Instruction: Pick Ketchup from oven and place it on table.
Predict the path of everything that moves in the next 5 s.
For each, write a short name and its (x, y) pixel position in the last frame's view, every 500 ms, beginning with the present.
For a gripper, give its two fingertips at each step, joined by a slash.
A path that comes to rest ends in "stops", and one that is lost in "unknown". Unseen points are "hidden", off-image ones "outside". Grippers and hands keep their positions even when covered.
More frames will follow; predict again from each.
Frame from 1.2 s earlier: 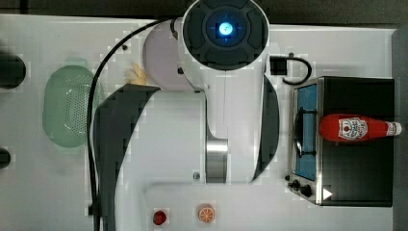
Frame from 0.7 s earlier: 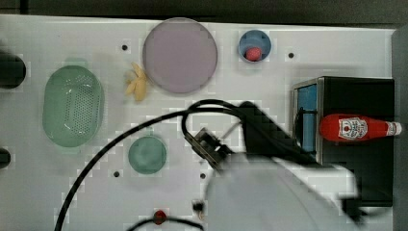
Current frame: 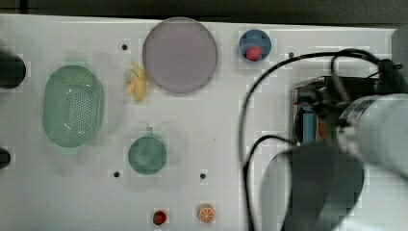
red ketchup bottle: (358, 128) (358, 128) (358, 128) (358, 127) (359, 125) (365, 123) (332, 87) (280, 48) (261, 75) (243, 101) (232, 117)
gripper: (335, 143)/(314, 103) (370, 153)/(360, 117) (379, 151)/(377, 116) (362, 145)/(361, 113) (356, 138)/(355, 114) (360, 147)/(353, 123) (353, 110)/(334, 85) (255, 85)/(228, 71) (210, 115)/(188, 107) (220, 137)/(200, 128) (232, 143)/(214, 131)

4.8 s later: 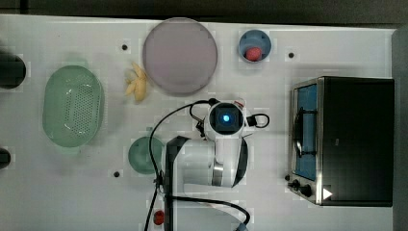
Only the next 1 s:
gripper: (228, 144)/(210, 134) (238, 142)/(216, 127) (231, 133)/(207, 113)

